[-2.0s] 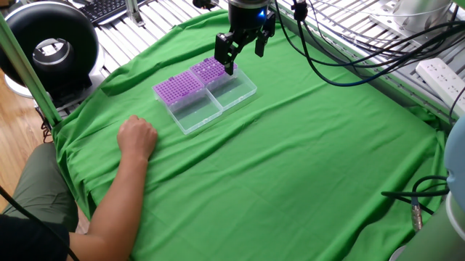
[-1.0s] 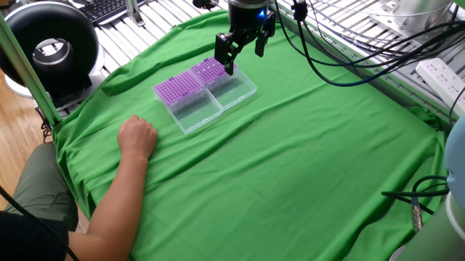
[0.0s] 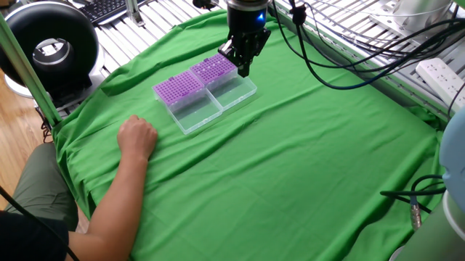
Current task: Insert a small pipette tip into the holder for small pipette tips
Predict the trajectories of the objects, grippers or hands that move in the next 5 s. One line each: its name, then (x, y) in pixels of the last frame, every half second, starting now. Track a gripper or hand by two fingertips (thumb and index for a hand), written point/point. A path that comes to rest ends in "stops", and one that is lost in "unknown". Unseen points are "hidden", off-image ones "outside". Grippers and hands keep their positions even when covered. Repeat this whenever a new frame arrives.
gripper: (243, 75)/(243, 74) (243, 75)/(243, 75) (244, 76)/(244, 76) (253, 79)/(253, 79) (259, 80)/(260, 80) (265, 82)/(265, 82) (262, 81)/(263, 81) (262, 80)/(266, 77) (253, 82)/(257, 78) (243, 82)/(246, 80) (243, 78)/(243, 77)

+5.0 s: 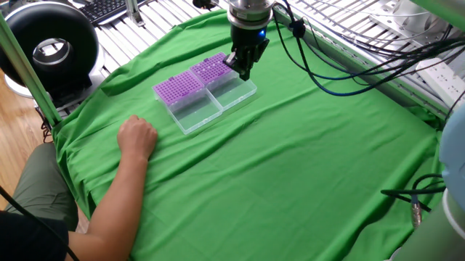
gripper: (244, 79)/(244, 78) (240, 77)/(244, 73) (241, 67)/(244, 65) (241, 66)/(244, 63) (238, 59)/(241, 55) (231, 53)/(234, 50) (223, 55)/(227, 52) (221, 57)/(224, 54) (221, 60)/(224, 56) stops

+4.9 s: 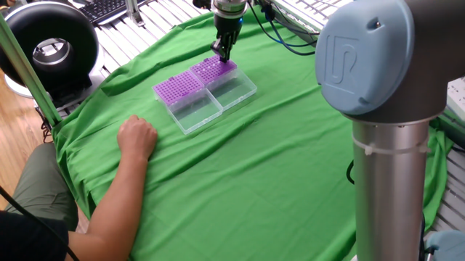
small clear pipette tip: (225, 66) (225, 66) (225, 66) (225, 65) (227, 62) (228, 58) (221, 52) (211, 54) (196, 71) (192, 78) (193, 81)
gripper: (222, 63)/(225, 59) (222, 63)/(225, 60) (222, 63)/(224, 61) (224, 61)/(224, 61) (226, 59)/(226, 59) (227, 55)/(227, 54) (224, 47)/(224, 47) (208, 50)/(209, 50) (194, 64)/(195, 64) (190, 72)/(190, 72) (190, 76)/(191, 75)

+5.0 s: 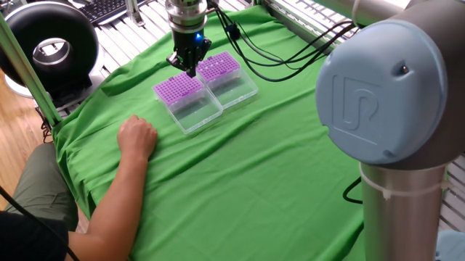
small clear pipette tip: (222, 65) (222, 65) (222, 65) (222, 65) (222, 65) (222, 65) (221, 65) (215, 68) stops
human hand: (126, 123)/(135, 118) (126, 123)/(135, 118) (126, 123)/(135, 118) (126, 123)/(135, 118) (126, 123)/(135, 118) (126, 122)/(135, 116) (190, 99)/(199, 94) (200, 97)/(208, 91) stops
gripper: (190, 76)/(191, 76) (191, 76)/(191, 76) (191, 77)/(191, 76) (190, 77)/(191, 77) (192, 81)/(197, 77) (195, 77)/(199, 74) (203, 66)/(207, 62) (212, 58)/(216, 54) (213, 59)/(217, 55) (211, 63)/(216, 58) (210, 64)/(215, 60)

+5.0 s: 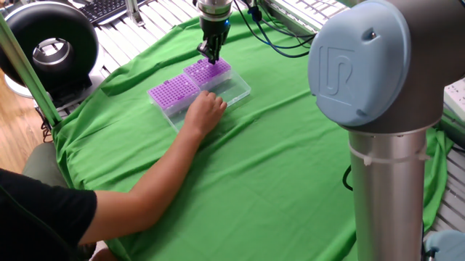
small clear pipette tip: (212, 70) (212, 70) (212, 70) (212, 69) (213, 69) (214, 67) (212, 62) (208, 59) (196, 66) (186, 75) (184, 79)
human hand: (198, 98)/(207, 92) (192, 99)/(203, 92) (171, 125)/(180, 119) (171, 128)/(184, 124) stops
gripper: (210, 64)/(215, 60) (209, 65)/(214, 61) (209, 66)/(213, 62) (209, 66)/(212, 63) (211, 65)/(211, 64) (213, 62)/(213, 62) (213, 58)/(213, 57) (207, 55)/(207, 54) (193, 62)/(194, 61) (185, 70)/(185, 69) (181, 73)/(181, 73)

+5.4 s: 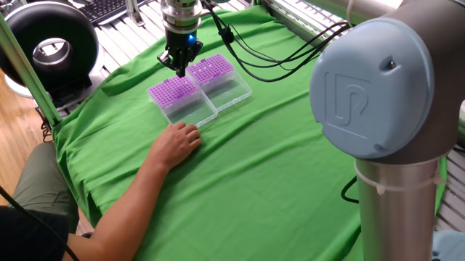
gripper: (180, 75)/(180, 75) (180, 77)/(180, 77) (180, 78)/(181, 78) (181, 79)/(181, 79) (181, 79)/(182, 79) (182, 79)/(183, 79) (182, 80)/(183, 79) (180, 82)/(185, 79) (181, 83)/(187, 80) (191, 74)/(196, 71) (201, 63)/(206, 59)

